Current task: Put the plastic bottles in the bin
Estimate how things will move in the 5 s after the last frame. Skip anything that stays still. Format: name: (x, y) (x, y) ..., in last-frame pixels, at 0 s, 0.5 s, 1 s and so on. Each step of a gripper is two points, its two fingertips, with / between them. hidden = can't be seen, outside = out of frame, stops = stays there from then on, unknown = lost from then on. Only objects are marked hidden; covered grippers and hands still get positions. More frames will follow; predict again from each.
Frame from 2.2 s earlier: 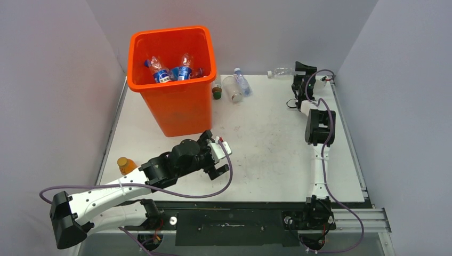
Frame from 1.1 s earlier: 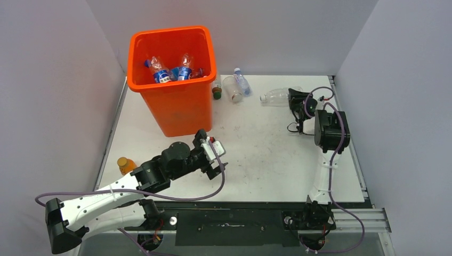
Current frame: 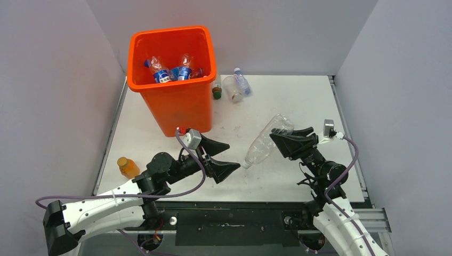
large clear plastic bottle: (268, 141) (262, 150) (254, 156) (239, 145) (235, 147) (246, 167) (248, 172) (248, 166) (260, 152) (282, 132) (278, 135)
robot's left gripper: (229, 146)/(240, 164) (245, 159)/(251, 181) (254, 172)/(257, 189) (241, 164)/(244, 175) (220, 141)/(222, 150) (228, 143)/(227, 147) (231, 149)/(229, 152) (232, 135)/(231, 137) (227, 132)/(232, 143) (237, 140)/(251, 166) (232, 101)/(248, 120)
robot's right gripper: (271, 133)/(273, 129) (265, 144)/(264, 139) (259, 152)/(258, 146) (263, 154)/(267, 133) (271, 137)/(285, 120) (250, 157)/(259, 144) (247, 171)/(248, 162) (248, 170)/(247, 167) (254, 160)/(254, 156) (276, 140)/(280, 136) (273, 143)/(277, 137)

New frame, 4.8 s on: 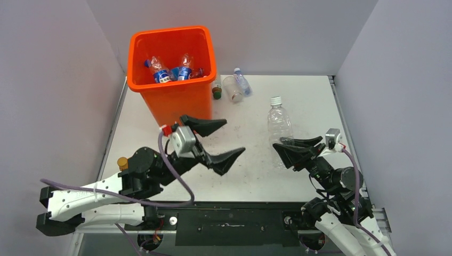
large clear plastic bottle: (280, 133) (274, 139) (268, 144) (269, 144) (267, 138) (233, 100) (163, 41) (177, 56) (189, 69) stops
robot's left gripper: (227, 121)/(245, 147) (250, 107)/(263, 124) (256, 107)/(265, 121) (264, 111)/(268, 119) (272, 116)/(275, 122) (221, 67)/(229, 73) (138, 8)/(149, 7) (182, 27)/(191, 29) (162, 30)/(190, 28) (161, 57)/(195, 71) (201, 135)/(217, 157)
robot's right gripper: (274, 142)/(279, 138) (268, 148)/(271, 141) (263, 156)/(266, 148) (265, 155)/(267, 148) (263, 161)/(269, 141) (259, 148)/(267, 135) (252, 150)/(264, 142) (251, 163)/(261, 159) (251, 164)/(261, 161) (256, 138)/(270, 140) (247, 113)/(263, 119)

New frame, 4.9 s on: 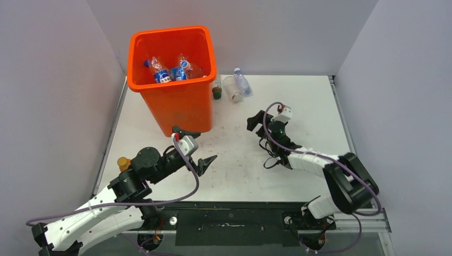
bluish bottle with white cap: (242, 83) (242, 83) (242, 83) (242, 83) (243, 87) (254, 107) (256, 123) (256, 137) (254, 143) (253, 142) (250, 147)
clear jar with silver lid: (232, 89) (232, 89) (232, 90) (232, 90) (229, 90) (225, 92) (234, 90) (242, 89) (244, 89) (239, 90) (234, 91)
robot's left gripper: (201, 133)/(217, 154) (193, 139)/(211, 162) (188, 136)/(207, 158) (188, 136)/(208, 157) (189, 136)/(209, 158) (187, 136)/(207, 158) (196, 136)/(215, 158) (224, 129)/(242, 151) (236, 126)/(252, 145) (247, 137)/(248, 139) (239, 141)/(240, 143)
robot's right gripper: (249, 119)/(265, 125) (239, 88)/(255, 93) (242, 87)/(256, 92) (242, 87)/(250, 91) (247, 94)/(251, 96) (264, 115)/(267, 118) (268, 129)/(270, 129) (265, 145)/(266, 142) (263, 149)/(264, 145) (260, 151)/(265, 138) (256, 159)/(260, 142)

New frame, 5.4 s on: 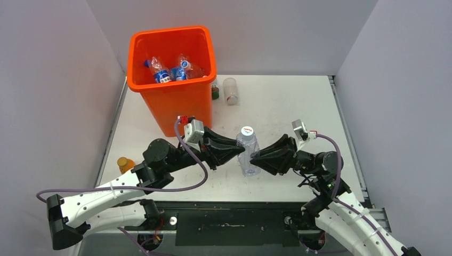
bluish bottle with white cap: (248, 151) (246, 153) (245, 152) (241, 145) (203, 98) (166, 40) (191, 57) (189, 68) (189, 72) stops
robot's left gripper: (244, 145)/(245, 148) (226, 119)/(238, 144) (243, 124)/(251, 135) (246, 130)/(250, 136) (191, 75)/(200, 82) (148, 21)/(158, 21) (176, 34)/(184, 34) (179, 40)/(190, 41) (164, 41)/(188, 43) (161, 96)/(186, 112) (167, 132)/(188, 142)
robot's right gripper: (251, 159)/(251, 155) (247, 159)/(248, 157) (247, 158)/(247, 156) (245, 163)/(249, 152) (256, 154)/(267, 138) (261, 147)/(275, 138) (268, 145)/(283, 143) (267, 144)/(283, 143) (267, 143)/(283, 142) (258, 141)/(275, 141) (253, 126)/(269, 132)

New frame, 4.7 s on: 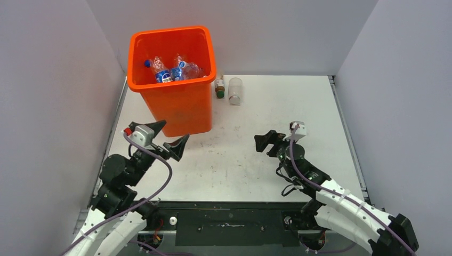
clear jar with silver lid: (235, 91) (235, 91) (235, 91) (234, 92) (234, 92) (249, 101) (251, 120) (249, 132) (248, 143) (247, 150) (238, 129)
robot's left gripper: (167, 120)/(189, 133) (166, 133)/(187, 142) (163, 134)/(184, 144) (162, 134)/(184, 144) (162, 134)/(184, 144) (164, 133)/(185, 143) (181, 124)/(199, 147) (212, 125)/(217, 156) (235, 135)/(230, 159) (241, 136)/(237, 154) (232, 121)/(236, 139)
robot's right gripper: (256, 136)/(273, 139) (244, 116)/(260, 123) (231, 97)/(246, 103) (229, 97)/(244, 103) (231, 100)/(239, 103) (245, 113)/(254, 116) (253, 138)/(263, 136) (254, 163)/(261, 157) (255, 164)/(263, 157) (255, 165)/(262, 158) (256, 152)/(270, 139)

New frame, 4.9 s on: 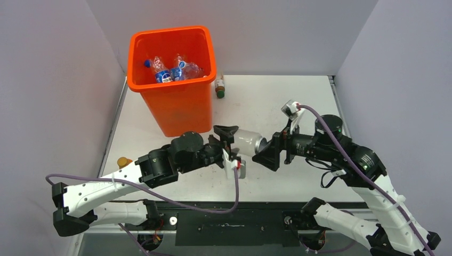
large clear plastic bottle: (192, 70) (192, 70) (193, 68) (197, 59) stops
clear jar with silver lid: (248, 143) (167, 28) (177, 71) (177, 75) stops
small bottle with green cap: (220, 86) (220, 86) (220, 86) (220, 86) (220, 86) (219, 86) (220, 86) (225, 90) (244, 103) (262, 118) (252, 141)
robot's left gripper: (237, 129)/(238, 146) (161, 36)/(182, 43) (158, 39)/(185, 39) (149, 73)/(176, 79) (164, 112)/(187, 120) (172, 112)/(194, 122) (174, 113)/(195, 123) (170, 112)/(192, 122) (174, 109)/(196, 122) (220, 123)/(234, 150) (232, 127)/(232, 149)
robot's right gripper: (254, 157)/(266, 144) (283, 130)/(300, 123) (261, 121)/(280, 121) (245, 112)/(262, 116) (222, 89)/(237, 92) (216, 91)/(231, 93) (217, 93)/(225, 94) (224, 100)/(230, 101) (255, 107)/(261, 109) (268, 138)/(275, 136) (263, 163)/(268, 159)

